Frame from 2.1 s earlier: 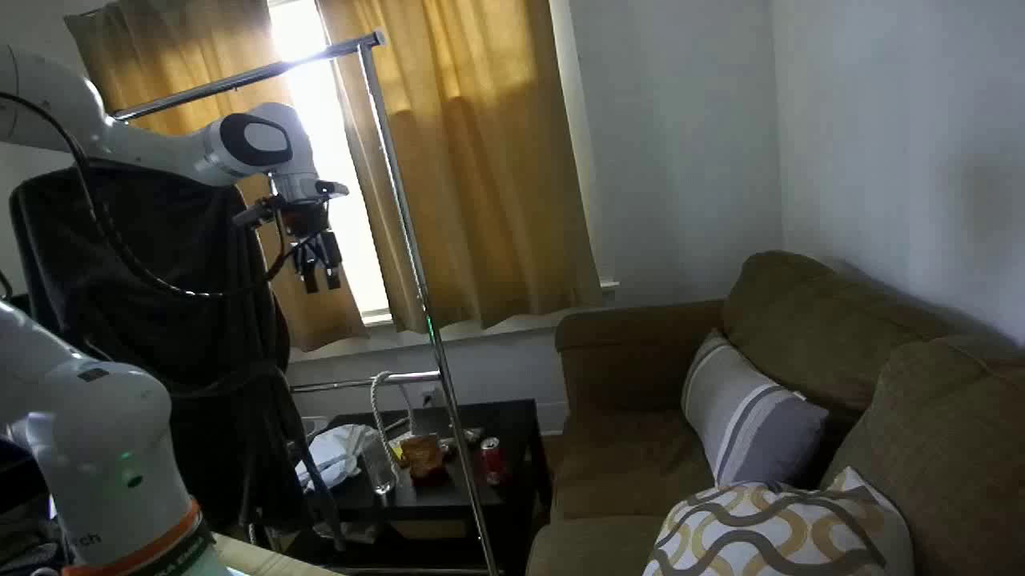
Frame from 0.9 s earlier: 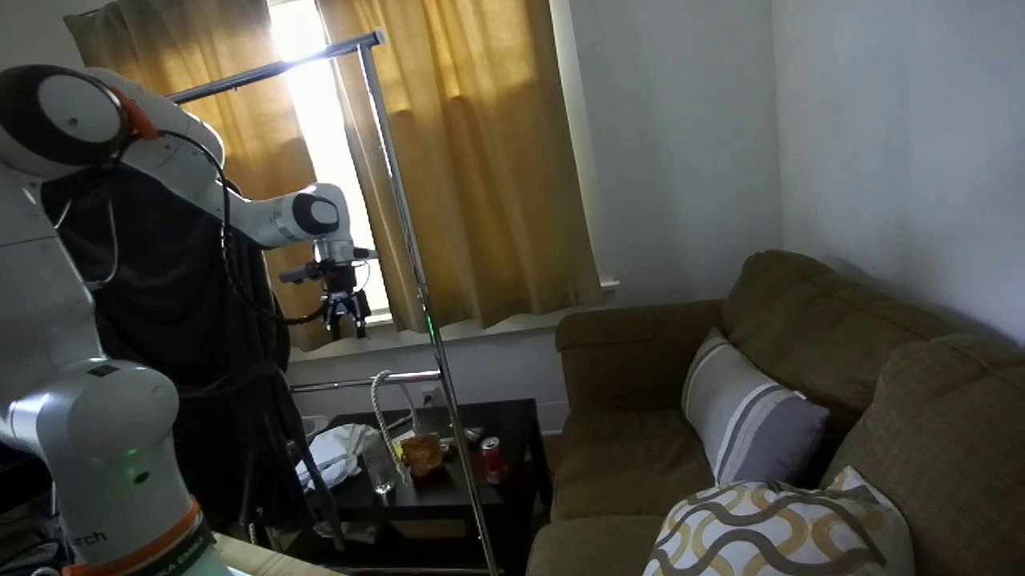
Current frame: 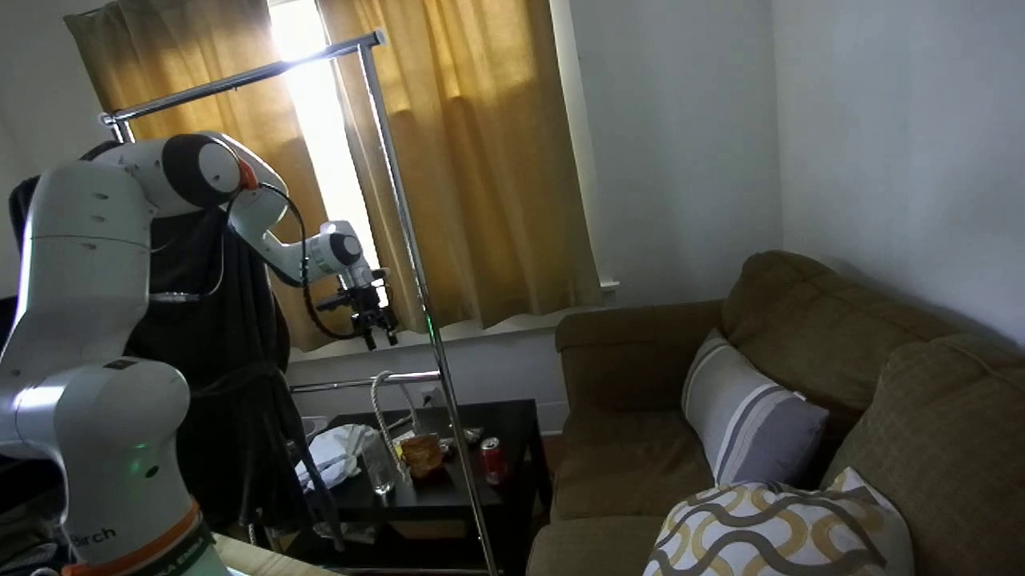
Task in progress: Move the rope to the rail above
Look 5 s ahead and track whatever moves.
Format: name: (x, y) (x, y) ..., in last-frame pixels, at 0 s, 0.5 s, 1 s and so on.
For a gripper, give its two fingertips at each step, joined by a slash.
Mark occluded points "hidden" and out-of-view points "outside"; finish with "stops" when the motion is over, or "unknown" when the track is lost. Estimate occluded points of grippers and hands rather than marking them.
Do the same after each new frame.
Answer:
gripper: (395, 344)/(375, 349) (399, 344)/(379, 350) (407, 356)/(386, 360) (412, 369)/(389, 372) (413, 379)/(390, 381) (407, 389)/(389, 391) (405, 390)/(394, 391) (411, 390)/(389, 392) (412, 392)/(388, 395) (412, 395)/(386, 398) (405, 396)/(377, 399)

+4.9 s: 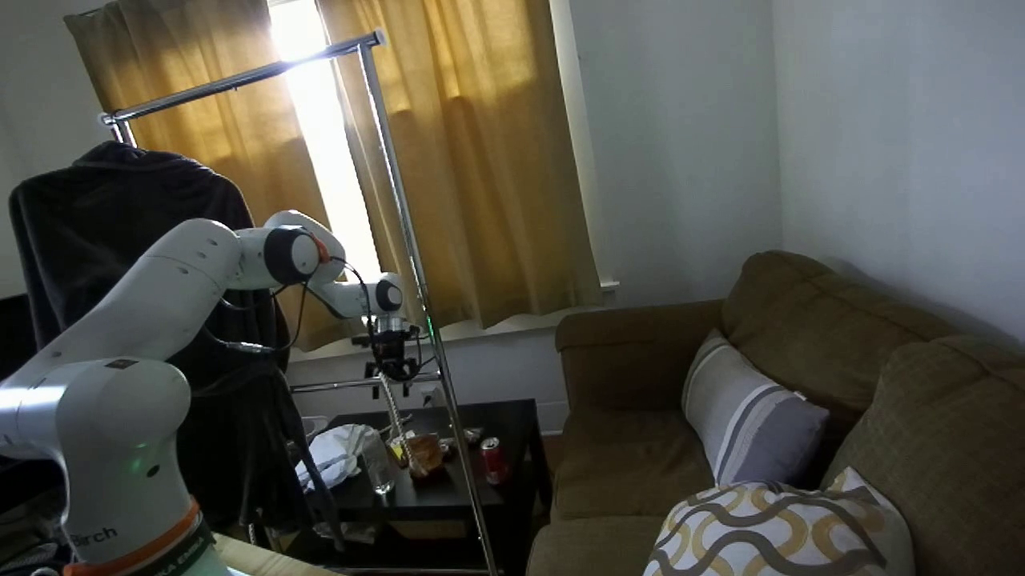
white rope: (396, 421) (396, 421) (396, 419) (391, 413) (376, 398) (370, 383) (364, 363) (361, 353) (353, 324) (343, 290) (326, 256)
gripper: (407, 396)/(379, 399) (397, 402)/(378, 404) (391, 405)/(388, 405) (392, 389)/(389, 389) (389, 362)/(387, 363) (385, 340)/(383, 341) (374, 312)/(373, 313) (373, 300)/(371, 302) (371, 290)/(370, 291) (348, 247)/(346, 248) (323, 203)/(322, 205)

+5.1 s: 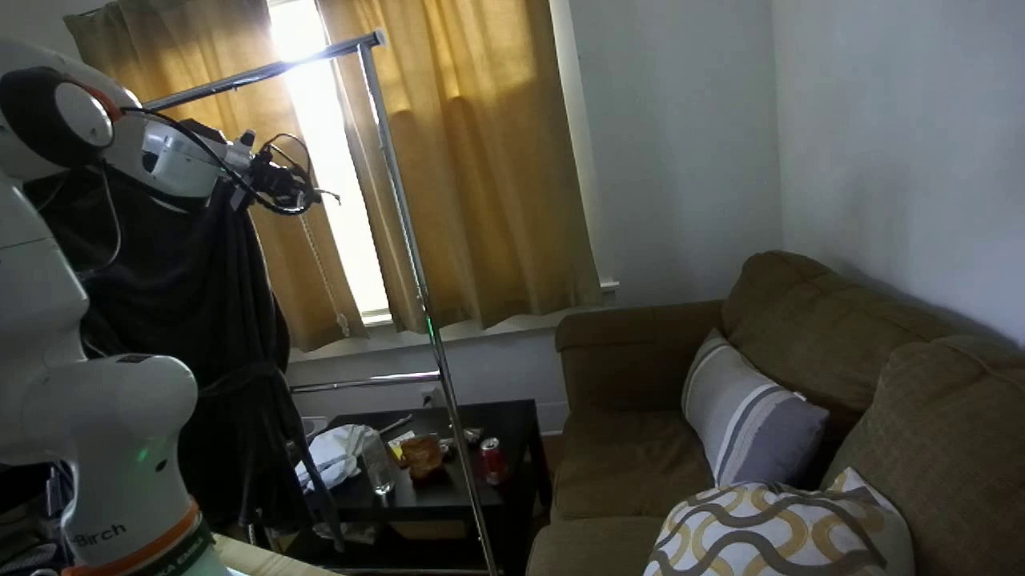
white rope: (323, 251) (324, 233) (318, 224) (302, 207) (279, 187) (255, 164) (228, 142) (204, 120) (207, 101) (262, 107) (279, 109)
gripper: (322, 198)/(321, 200) (320, 181)/(319, 183) (311, 161)/(310, 163) (296, 149)/(295, 152) (273, 125)/(272, 127) (251, 101)/(250, 104) (220, 70)/(219, 73) (194, 40)/(194, 44) (201, 24)/(201, 27) (244, 30)/(245, 33) (273, 40)/(273, 43)

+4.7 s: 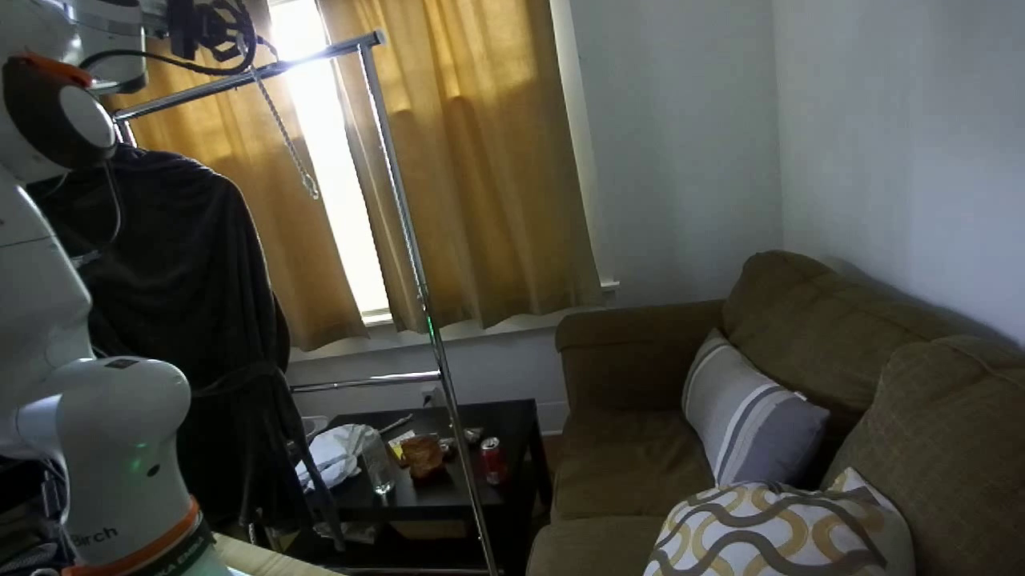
gripper: (262, 38)/(262, 41) (279, 41)/(278, 43) (287, 48)/(286, 50) (291, 48)/(290, 50) (307, 50)/(306, 52) (318, 69)/(317, 71) (326, 73)/(319, 80) (328, 61)/(312, 79) (312, 51)/(294, 69) (289, 42)/(270, 58) (292, 46)/(273, 62)

